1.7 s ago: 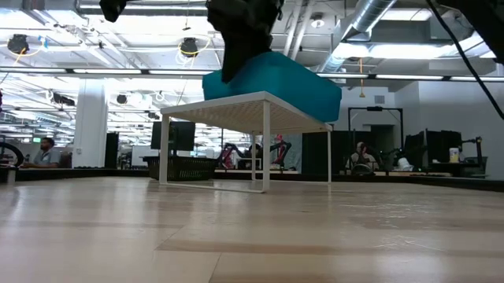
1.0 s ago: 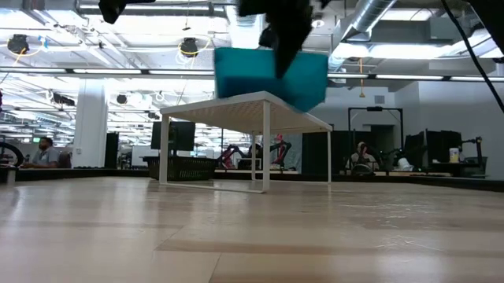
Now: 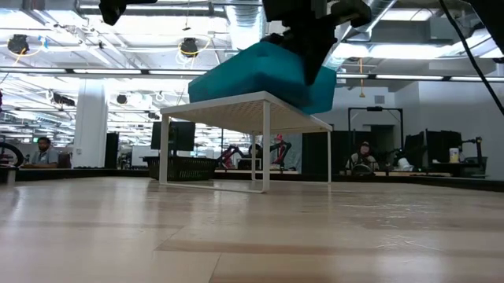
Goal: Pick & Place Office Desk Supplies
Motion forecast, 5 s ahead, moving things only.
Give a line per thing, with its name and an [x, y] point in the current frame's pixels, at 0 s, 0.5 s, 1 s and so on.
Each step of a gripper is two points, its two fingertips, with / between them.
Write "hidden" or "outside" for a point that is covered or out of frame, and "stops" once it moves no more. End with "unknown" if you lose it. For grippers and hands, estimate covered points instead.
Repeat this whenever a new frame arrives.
teal plastic bin: [264, 80] [258, 79] [253, 78] [250, 73] [246, 73] [242, 75] [241, 76] [241, 76] [239, 76] stops
robot's right gripper: [310, 85]/[310, 85] [308, 84]/[308, 84] [308, 85]/[308, 85] [312, 79]/[312, 79] [311, 79]/[309, 79] [312, 81]/[304, 82] [312, 84]/[305, 84] [311, 83]/[304, 83] [308, 78]/[301, 79] [304, 61]/[297, 63] [307, 46]/[301, 47]

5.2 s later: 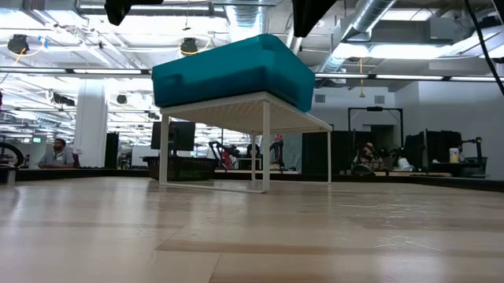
black slotted basket: [180, 168] [180, 168] [180, 168] [180, 168] [180, 168] [180, 165] [179, 161] [178, 157] [179, 105] hidden hidden
robot's left gripper: [163, 0]/outside [164, 17]/[169, 10] [162, 83]/[172, 76] [166, 140]/[176, 135] [162, 152]/[172, 148] [164, 154]/[174, 151] [164, 169]/[173, 167] [168, 162]/[168, 162] [178, 110]/[178, 110] [205, 94]/[205, 94] [234, 100]/[234, 100]
robot's right gripper: [303, 39]/[298, 39] [298, 22]/[299, 24] outside outside outside outside outside outside outside outside outside

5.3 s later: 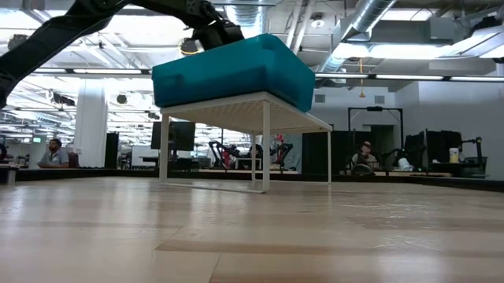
robot's left gripper: [243, 99]/[243, 99] [248, 98]/[248, 98] [248, 108]/[248, 108] [247, 114]/[247, 114] [243, 115]/[243, 115] [244, 115]/[244, 115] [242, 116]/[249, 113] [244, 112]/[253, 108] [234, 89]/[242, 84] [190, 30]/[198, 23] [169, 3]/outside

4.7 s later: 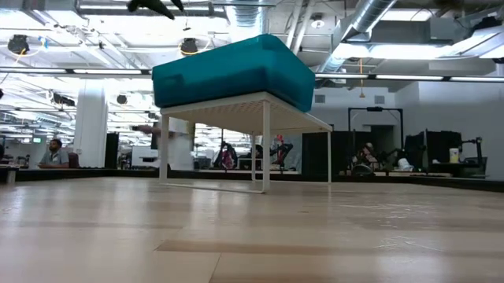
yellow slotted basket: hidden hidden hidden hidden hidden hidden [498, 171] [423, 101] [382, 97] [366, 106] [403, 96]
robot's left gripper: [177, 20]/[185, 12] [174, 3]/outside [193, 11]/outside outside outside outside outside outside outside outside outside
robot's right gripper: outside/[441, 2] outside outside outside outside outside outside [403, 76]/[403, 76] [342, 71]/[342, 71] [335, 91]/[335, 91] [385, 82]/[385, 82]

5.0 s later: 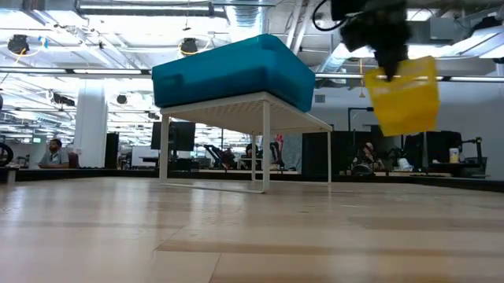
yellow slotted basket: [403, 96] [413, 67] [426, 113] [440, 159] [446, 170] [450, 173] [452, 175] [452, 175] [448, 175] [437, 175] [425, 174]
robot's right gripper: [385, 82]/[385, 82] [453, 46]/[453, 46] outside outside outside outside outside outside outside outside [476, 178]/[495, 181]

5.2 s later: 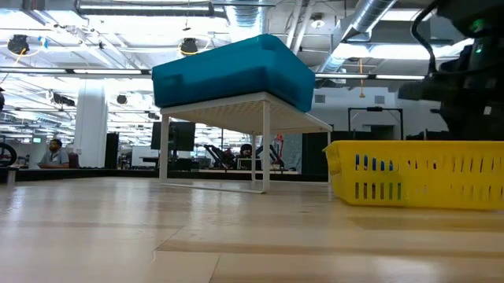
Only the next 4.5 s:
yellow slotted basket: [420, 174] [416, 171] [413, 173] [416, 143] [425, 78] [409, 64] [365, 83] [346, 90] [333, 94] [320, 97]
robot's right gripper: [462, 172]/[480, 174] [448, 143]/[466, 149] [455, 181]/[476, 187] [459, 177]/[460, 177] [438, 85]/[438, 85] [410, 85]/[410, 85] [364, 96]/[364, 96] [334, 106]/[334, 106] [320, 110]/[320, 110] [314, 108]/[314, 108]

